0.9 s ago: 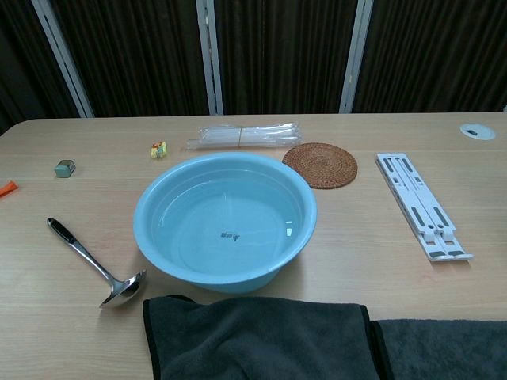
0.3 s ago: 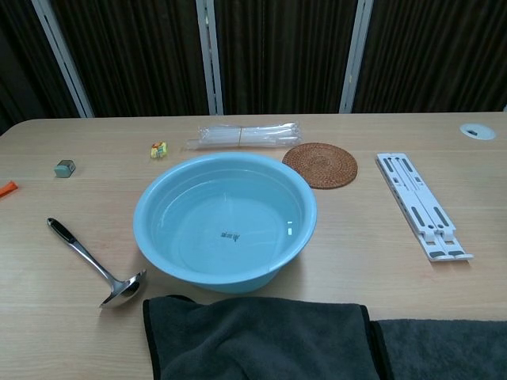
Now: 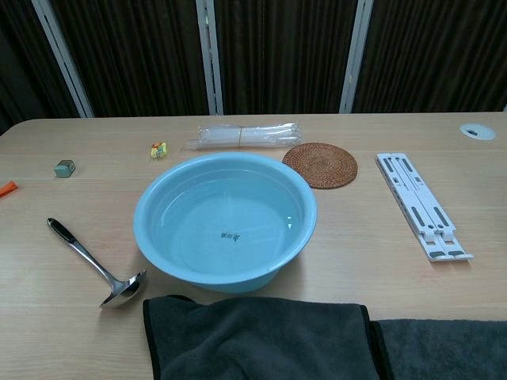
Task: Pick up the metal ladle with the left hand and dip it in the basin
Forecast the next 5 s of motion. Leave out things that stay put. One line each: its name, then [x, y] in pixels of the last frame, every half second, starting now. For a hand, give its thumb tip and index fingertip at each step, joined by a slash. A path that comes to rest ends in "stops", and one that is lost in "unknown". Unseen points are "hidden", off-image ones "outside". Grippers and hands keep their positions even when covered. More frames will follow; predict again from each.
metal ladle with black handle: [100, 268] [100, 268] [100, 268] [100, 268] [100, 268] [100, 268] [100, 269] [101, 260] [99, 274] [86, 287] [74, 294]
left robot hand: outside [9, 209]/[24, 192] [59, 243]/[74, 226] [70, 256]/[81, 242] [64, 256]/[75, 242] [68, 256]/[80, 242] [73, 254]/[82, 244] [78, 254]/[82, 246] [62, 259]/[68, 251] [28, 269]/[34, 260] [4, 272]/[8, 261]

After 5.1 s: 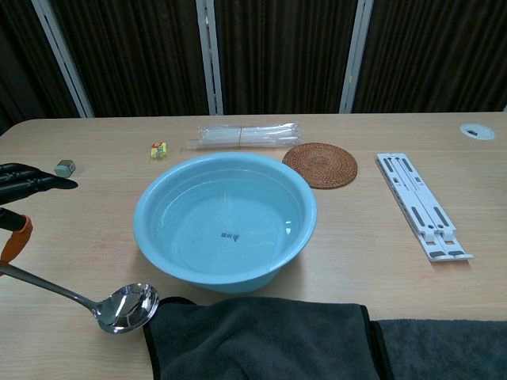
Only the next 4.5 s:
metal ladle with black handle: [71, 294] [61, 292] [63, 259] [83, 194] [116, 179] [160, 190] [182, 198] [189, 199] [200, 207] [200, 211]
left robot hand: [0, 272]/[4, 260] [0, 262]/[0, 249] [0, 219]/[0, 206] [12, 163]/[15, 151] [61, 152]/[65, 143] [113, 163]/[118, 155] [138, 170]/[143, 162] [145, 177]/[149, 169] [154, 186]/[158, 177] [161, 184]/[165, 175]

